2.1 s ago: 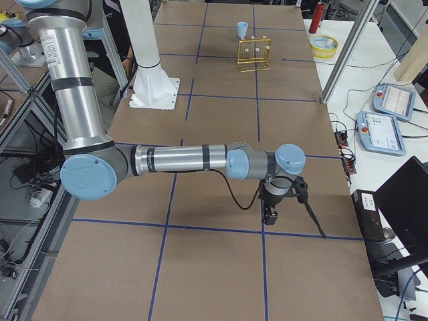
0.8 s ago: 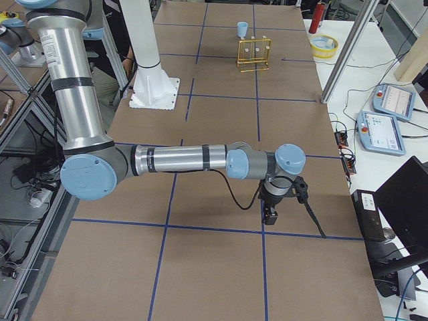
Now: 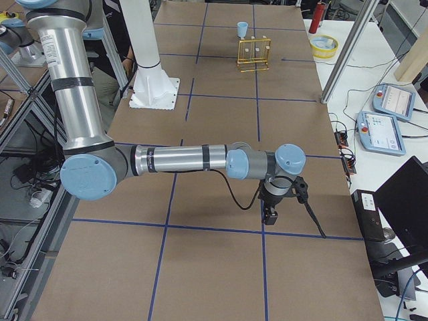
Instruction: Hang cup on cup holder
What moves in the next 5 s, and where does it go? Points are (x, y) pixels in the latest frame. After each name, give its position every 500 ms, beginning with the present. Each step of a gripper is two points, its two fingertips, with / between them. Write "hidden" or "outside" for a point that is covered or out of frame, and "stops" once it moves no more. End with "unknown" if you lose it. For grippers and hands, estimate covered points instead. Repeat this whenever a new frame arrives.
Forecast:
robot's left gripper: outside outside outside/(247, 0) (245, 3)/(245, 9) (240, 10)/(241, 16) (237, 16)/(238, 21) (236, 20)/(237, 26) (237, 25)/(238, 32) (237, 28)/(238, 35) stops

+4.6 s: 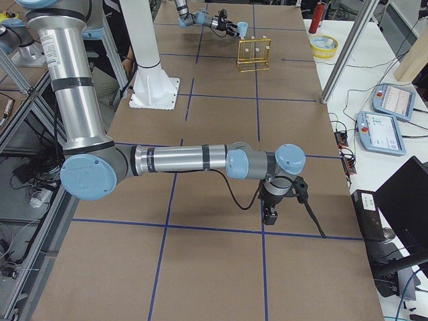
light blue cup: (242, 29) (242, 29) (242, 29) (242, 29) (243, 29) (244, 28) (246, 27) (247, 23) (249, 20) (248, 16) (248, 13)
robot's left gripper: (238, 29)/(239, 36) (239, 28)/(241, 35) (240, 29)/(242, 36) (241, 29)/(244, 35) (243, 30)/(245, 37) (245, 31)/(246, 36) (248, 30)/(249, 35) (252, 25)/(251, 32) (254, 20)/(251, 29) (254, 16)/(251, 25) (255, 10)/(252, 20)

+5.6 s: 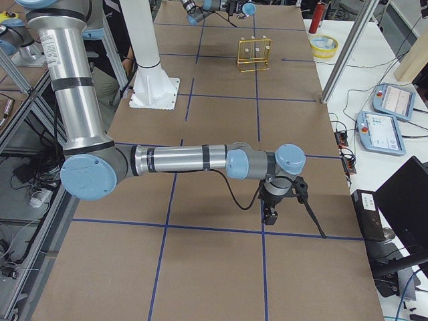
light blue cup: (247, 10) (246, 12) (245, 14) (243, 17) (239, 23) (237, 27) (237, 26) (239, 26) (240, 27) (242, 27) (243, 30)
robot's left gripper: (254, 5)/(253, 16) (253, 3)/(252, 13) (250, 6)/(249, 14) (248, 16)/(247, 18) (242, 25)/(241, 24) (241, 28)/(240, 27) (242, 27)/(241, 26) (243, 26)/(242, 24) (245, 27)/(244, 25) (247, 27)/(245, 26) (247, 31)/(246, 29)

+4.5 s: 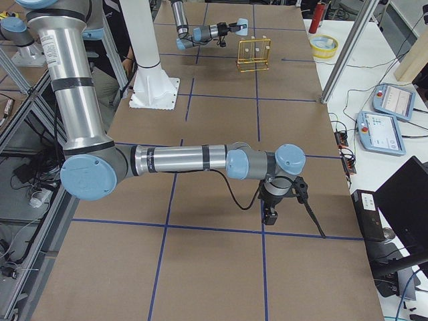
light blue cup: (242, 27) (243, 30) (243, 32) (243, 33) (243, 37) (243, 42) stops
robot's left gripper: (247, 27)/(245, 25) (247, 31)/(246, 28) (248, 33)/(246, 31) (247, 34)/(246, 32) (247, 35)/(245, 32) (246, 35)/(244, 32) (246, 28)/(245, 28) (247, 18)/(247, 24) (246, 12)/(247, 22) (246, 9)/(247, 23) (244, 9)/(246, 25)

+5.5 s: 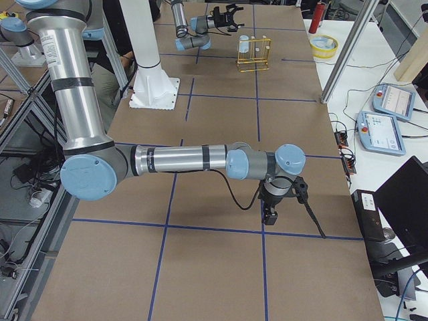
robot's left gripper: (244, 10)/(244, 26) (240, 15)/(240, 28) (234, 16)/(232, 27) (230, 13)/(227, 25) (228, 17)/(223, 28) (229, 16)/(224, 28) (237, 14)/(228, 26) (238, 22)/(226, 30) (250, 19)/(240, 25) (254, 11)/(248, 17) (255, 1)/(250, 6)

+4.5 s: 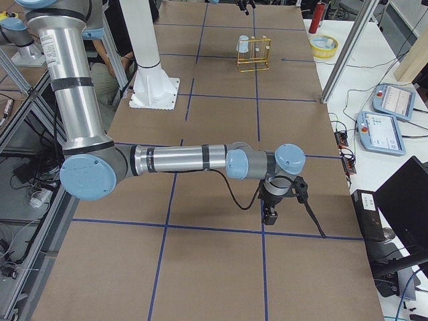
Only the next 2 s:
robot's left gripper: (254, 11)/(248, 17) (254, 1)/(250, 7) outside outside outside

